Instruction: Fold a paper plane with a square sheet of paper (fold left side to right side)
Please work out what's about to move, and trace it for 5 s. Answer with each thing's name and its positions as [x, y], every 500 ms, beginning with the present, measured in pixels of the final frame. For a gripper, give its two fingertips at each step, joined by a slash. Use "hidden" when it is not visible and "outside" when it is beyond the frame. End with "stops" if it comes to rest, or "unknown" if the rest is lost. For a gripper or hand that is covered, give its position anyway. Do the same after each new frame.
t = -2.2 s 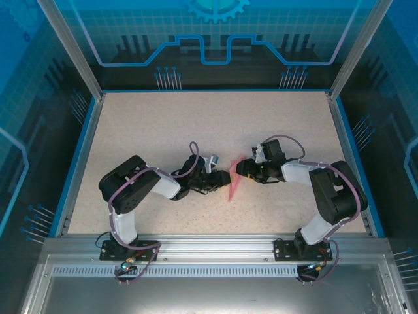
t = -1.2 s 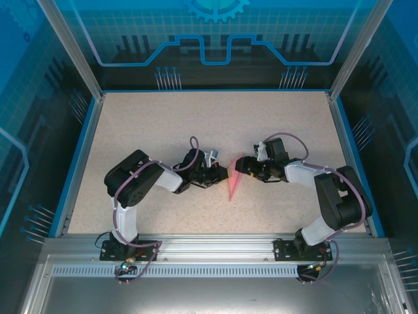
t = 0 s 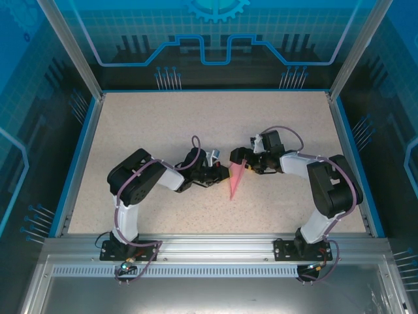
robot's left gripper: [231, 175]/[231, 175] [232, 174]/[232, 174] [231, 175]/[231, 175] [232, 175]/[232, 175] [232, 175]/[232, 175] [233, 175]/[233, 175] [232, 175]/[233, 175] [225, 175]/[228, 174] [239, 182]/[242, 181] [237, 189]/[239, 187] [235, 192]/[238, 190]
robot's right gripper: [230, 159]/[245, 166] [229, 159]/[245, 166] [229, 160]/[245, 166] [236, 158]/[243, 161] [233, 165]/[238, 167] [235, 167]/[240, 168] stops

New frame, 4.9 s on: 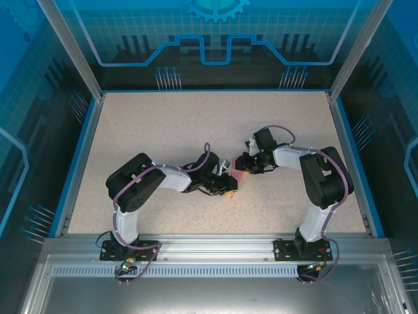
robot's right gripper: [236, 168]/[241, 170] [237, 169]/[240, 170] [235, 176]/[237, 177] [233, 176]/[236, 177] [236, 174]/[238, 174] [241, 166]/[243, 167] [242, 163]/[244, 163] [246, 154]/[248, 155] [245, 153]/[247, 154] [232, 170]/[234, 171] [232, 170]/[234, 171]

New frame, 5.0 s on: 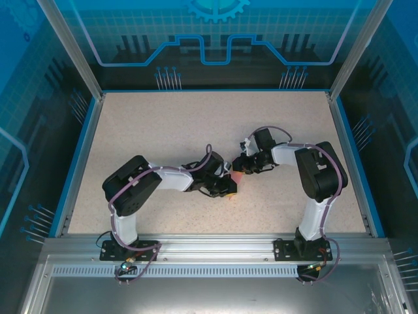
robot's left gripper: [236, 193]/[237, 193] [234, 197]/[236, 197] [233, 197]/[235, 196] [232, 197]/[234, 196] [232, 197]/[234, 197] [230, 201]/[232, 200] [231, 192]/[233, 191] [232, 194]/[234, 194] stops
robot's right gripper: [232, 170]/[234, 171] [232, 170]/[234, 171] [232, 170]/[234, 171] [232, 170]/[234, 171] [232, 170]/[234, 171] [232, 170]/[234, 171] [232, 170]/[234, 171] [232, 170]/[235, 170] [235, 177]/[237, 177] [233, 185]/[235, 185] [232, 184]/[234, 184]

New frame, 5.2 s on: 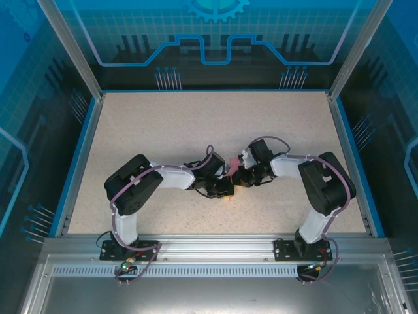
pink paper plane: [237, 172] [237, 171] [237, 171] [237, 172] [236, 172] [227, 168] [221, 174] [225, 178] [227, 177] [227, 174] [226, 170]
robot's left gripper: [232, 195]/[233, 195] [233, 194]/[233, 194] [232, 194]/[237, 193] [224, 175]/[235, 175] [208, 178]/[221, 178] [203, 178]/[218, 179] [185, 173]/[202, 173] [182, 175]/[200, 175] stops
robot's right gripper: [232, 184]/[234, 184] [237, 177]/[239, 178] [247, 168]/[250, 169] [243, 172]/[255, 174] [235, 179]/[246, 179] [239, 175]/[239, 175] [222, 176]/[222, 176] [231, 181]/[235, 181] [224, 179]/[234, 177] [223, 186]/[233, 185] [222, 188]/[227, 187]

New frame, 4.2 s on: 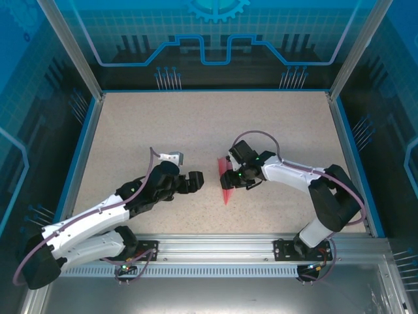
pink paper plane: [227, 177] [226, 173] [226, 169] [231, 156] [236, 144] [236, 146] stops
robot's left gripper: [181, 176]/[200, 176] [180, 177]/[200, 176] [180, 177]/[201, 177] [181, 179]/[202, 179] [181, 180]/[202, 181] [180, 180]/[201, 181] [163, 169]/[183, 164] [132, 151]/[157, 146] [133, 154]/[156, 154] [136, 150]/[158, 150] [136, 147]/[157, 147]
robot's right gripper: [224, 185]/[235, 184] [223, 187]/[231, 186] [224, 184]/[226, 184] [236, 150]/[238, 150] [235, 153]/[238, 153] [234, 154]/[240, 154] [242, 145]/[258, 143] [275, 149]/[299, 151] [274, 152]/[296, 151] [270, 149]/[291, 146] [269, 148]/[291, 146]

